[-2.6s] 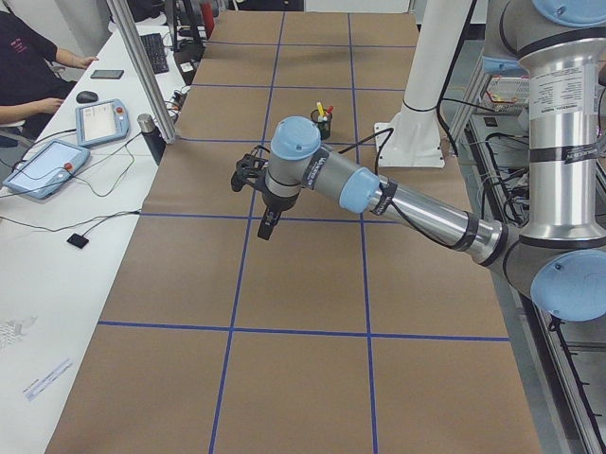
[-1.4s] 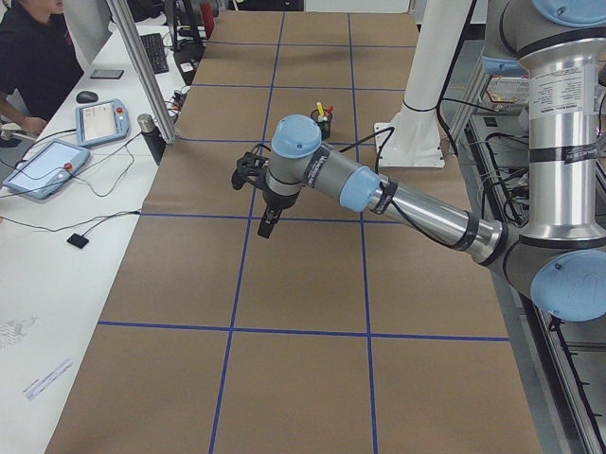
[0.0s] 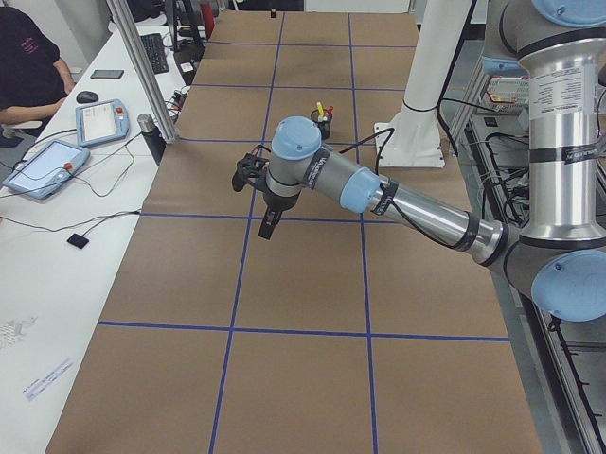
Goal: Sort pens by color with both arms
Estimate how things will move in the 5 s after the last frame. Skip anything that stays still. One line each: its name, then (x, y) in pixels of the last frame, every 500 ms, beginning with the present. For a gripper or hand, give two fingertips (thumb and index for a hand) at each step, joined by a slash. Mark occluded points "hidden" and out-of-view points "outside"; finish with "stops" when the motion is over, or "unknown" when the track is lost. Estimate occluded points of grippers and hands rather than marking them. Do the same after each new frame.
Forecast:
hand on the left: (62, 99)/(68, 101) (62, 99)/(68, 102) (98, 77)/(106, 80) (110, 70)/(118, 73) stops
robot's right gripper: (274, 21)/(272, 14) (278, 36)/(274, 28) (295, 51)/(292, 43) (305, 62)/(305, 51) (312, 65)/(311, 51) (316, 79)/(314, 64) (319, 88)/(313, 72) (322, 93)/(312, 80) (316, 108)/(305, 96) (317, 112)/(307, 100) (326, 117)/(315, 105)

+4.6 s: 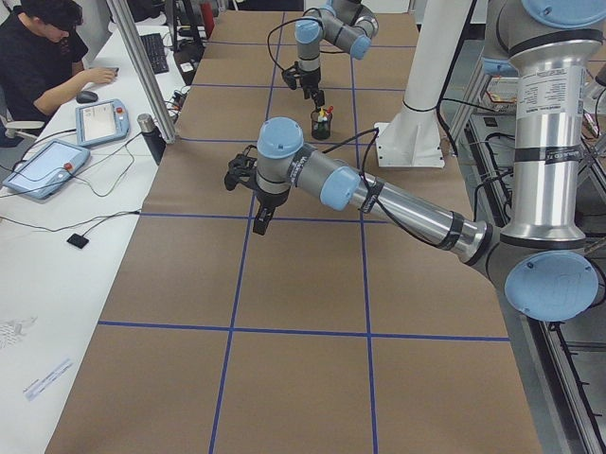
robot's right gripper: (318, 113)/(308, 101) (326, 118)/(316, 106) (329, 121)/(318, 108) (331, 123)/(321, 110) (332, 124)/(322, 111) (330, 124)/(320, 110) (327, 125)/(317, 112) stops

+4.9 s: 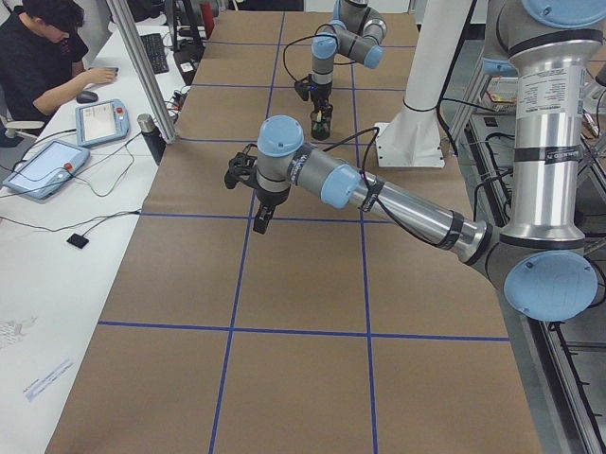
blue pen: (322, 123) (322, 123) (322, 123) (322, 123) (322, 123) (322, 123) (322, 122) (323, 121) (322, 118) (321, 112) (318, 104)
robot's right gripper: (323, 123)/(317, 114) (322, 122)/(316, 115) (322, 122)/(317, 115) (322, 121)/(317, 114) (323, 120)/(319, 114) (323, 119)/(320, 115) (323, 119)/(321, 116) (323, 117)/(321, 114) (322, 113)/(320, 111) (319, 109)/(317, 106) (316, 97)/(314, 95)

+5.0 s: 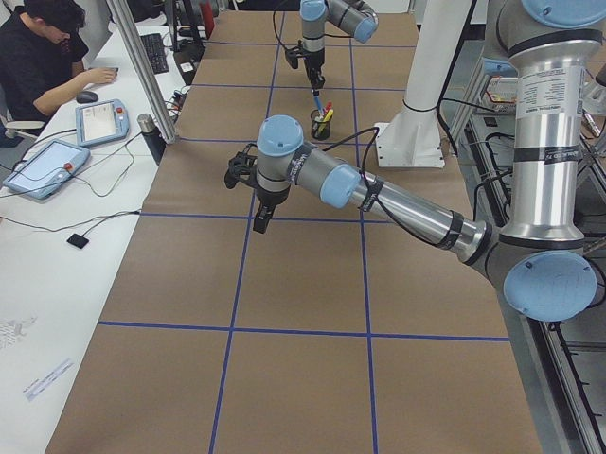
blue pen: (318, 104) (308, 93) (293, 86) (272, 87) (251, 89) (242, 93) (247, 98) (252, 103) (265, 119) (269, 123) (269, 123)
robot's left gripper: (261, 229)/(274, 202) (261, 229)/(274, 202) (261, 228)/(274, 201) (262, 228)/(274, 201) (262, 228)/(274, 201) (262, 227)/(274, 200) (262, 227)/(274, 200) (262, 226)/(274, 199) (261, 226)/(274, 199) (258, 216)/(269, 189) (263, 179)/(268, 153)
robot's right gripper: (316, 97)/(314, 95) (310, 86)/(308, 84) (290, 76)/(289, 73) (262, 79)/(261, 77) (243, 79)/(242, 77) (244, 85)/(243, 82) (249, 93)/(249, 90) (252, 95)/(251, 92) (256, 98)/(253, 89) (263, 84)/(259, 73) (268, 73)/(265, 65)

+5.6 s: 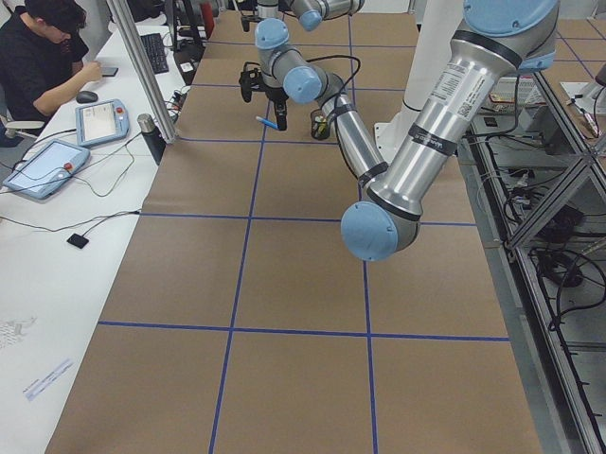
robot's left gripper: (282, 131)/(281, 108) (293, 102)/(289, 83) (302, 89)/(298, 73) (308, 91)/(304, 78) (315, 98)/(309, 86) (328, 102)/(321, 92) (333, 106)/(326, 97) (331, 108)/(326, 100) (332, 108)/(327, 100) stops

